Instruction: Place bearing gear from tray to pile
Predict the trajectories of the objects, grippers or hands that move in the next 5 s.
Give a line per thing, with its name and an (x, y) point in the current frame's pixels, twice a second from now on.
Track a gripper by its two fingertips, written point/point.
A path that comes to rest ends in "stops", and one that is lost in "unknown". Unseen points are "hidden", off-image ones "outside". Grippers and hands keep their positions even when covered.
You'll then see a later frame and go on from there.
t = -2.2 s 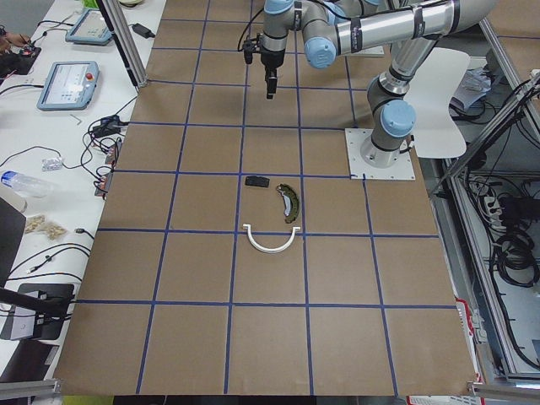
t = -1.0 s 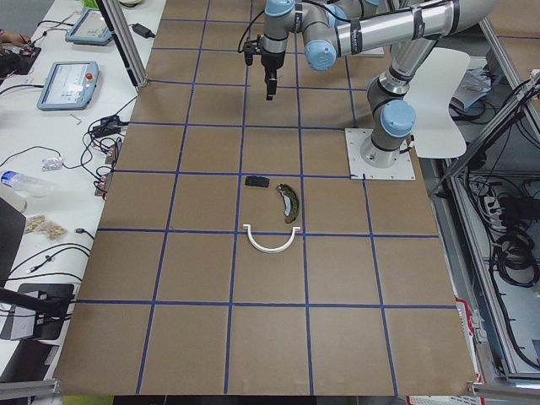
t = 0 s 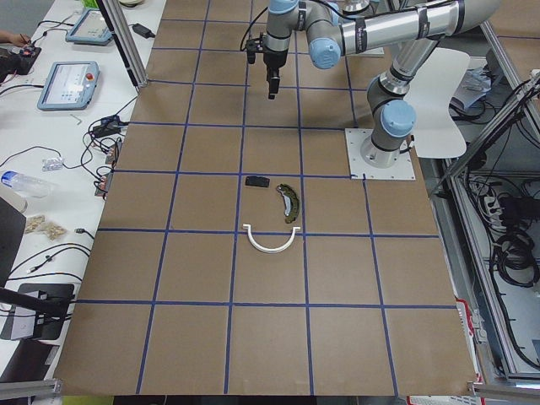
robot's left gripper: (271, 99)/(269, 83) (275, 92)/(273, 75) (271, 87)/(269, 70) (264, 87)/(263, 70) (260, 90)/(260, 73) (255, 92)/(254, 74) (249, 90)/(250, 73) (248, 88)/(253, 73) (251, 90)/(257, 77) (254, 95)/(260, 83) (255, 97)/(260, 88)
robot's right gripper: outside (245, 35)/(245, 32) (253, 66)/(254, 63) (255, 77)/(256, 73) (254, 79)/(255, 69) (247, 67)/(248, 56) (238, 25)/(237, 16) outside outside outside outside

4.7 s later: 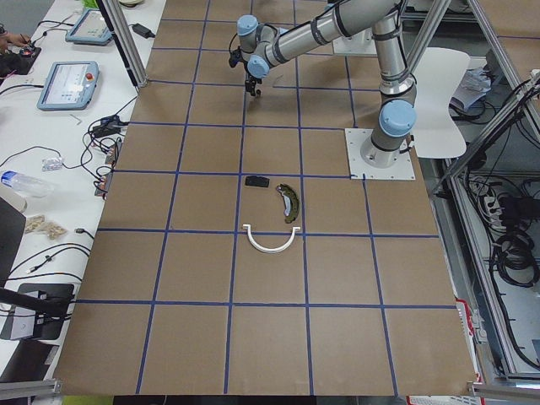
small black bearing gear: (258, 91) (257, 92) (255, 92) (241, 98) (228, 120) (234, 156) (247, 185) (253, 197) (255, 197) stops
robot's left gripper: (254, 96)/(260, 85) (256, 99)/(260, 92) (255, 95)/(257, 92) (245, 93)/(246, 91) (227, 121)/(228, 119) (237, 171)/(238, 168) (251, 195)/(251, 192) (257, 197)/(258, 194) (257, 201)/(258, 187) (244, 194)/(246, 173) (228, 166)/(233, 147)
robot's right gripper: outside outside outside outside outside outside outside outside (253, 1)/outside (249, 41)/(248, 38) (258, 76)/(258, 73)

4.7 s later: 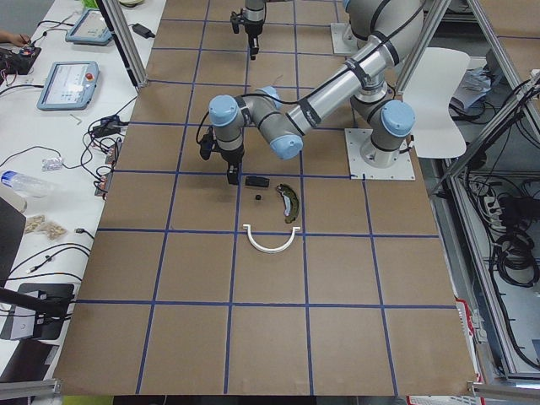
small black bearing gear: (253, 58) hidden hidden hidden (256, 87) (256, 87) (256, 87) (256, 87) (256, 88) (252, 99) (242, 125)
robot's left gripper: (237, 184)/(240, 164) (226, 156)/(231, 138) (223, 141)/(230, 123) (228, 123)/(233, 107) (237, 105)/(241, 90) (248, 93)/(251, 78) (252, 92)/(256, 78) (254, 94)/(258, 82) (256, 93)/(258, 85) (254, 89)/(255, 85) (236, 96)/(237, 92)
robot's right gripper: (254, 59)/(253, 56) (260, 80)/(260, 77) (257, 80)/(257, 71) (248, 43)/(248, 31) outside outside stops

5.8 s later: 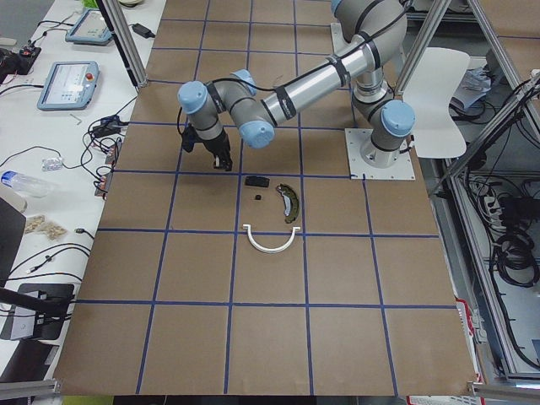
small black bearing gear: (225, 168) (234, 181) (242, 194) (249, 202) (253, 204) (254, 204) (256, 204) (258, 203) stops
robot's left gripper: (230, 171)/(231, 165) (243, 195)/(244, 189) (249, 200)/(250, 194) (254, 203)/(255, 197) (258, 203)/(258, 197) (258, 203)/(259, 198) (259, 205)/(260, 195) (253, 205)/(255, 190) (235, 177)/(237, 159) (227, 119)/(230, 101) (239, 78)/(242, 62)

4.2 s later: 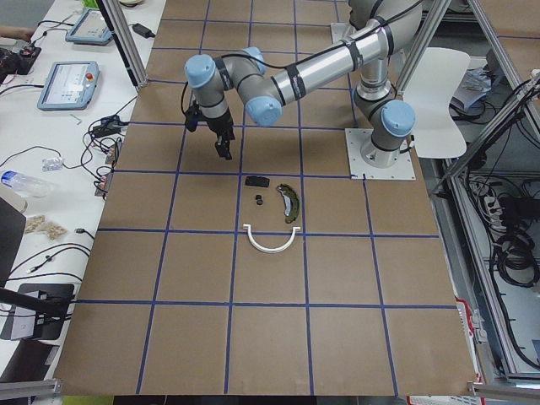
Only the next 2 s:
robot's left gripper: (230, 159)/(233, 141) (230, 102)/(234, 85) (242, 75)/(245, 60) (248, 75)/(252, 57) (254, 77)/(257, 59)

